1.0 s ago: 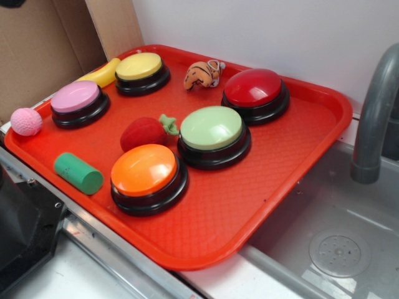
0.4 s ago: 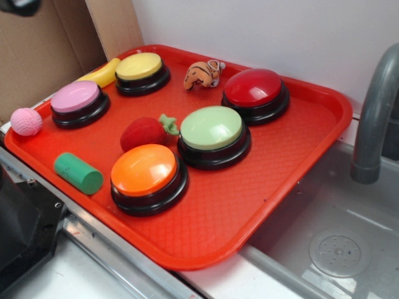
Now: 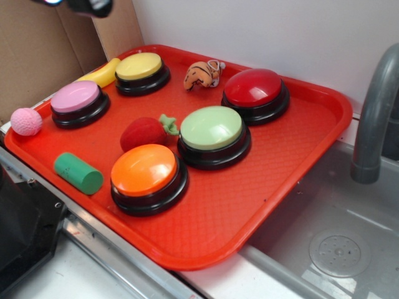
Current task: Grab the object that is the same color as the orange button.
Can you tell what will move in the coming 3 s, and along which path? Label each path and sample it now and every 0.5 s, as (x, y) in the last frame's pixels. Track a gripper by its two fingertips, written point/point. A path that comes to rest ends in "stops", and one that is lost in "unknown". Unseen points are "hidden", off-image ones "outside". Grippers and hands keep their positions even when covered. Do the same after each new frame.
orange striped plush toy: (203, 75) (203, 75) (203, 75) (203, 75) (202, 75) (178, 57) (154, 38)
robot's right gripper: (64, 4)/(102, 11) (132, 8)/(171, 7) (162, 37)/(201, 35) (180, 60)/(217, 61) (192, 73)/(225, 76) (198, 76)/(224, 78) (160, 38)/(186, 43)

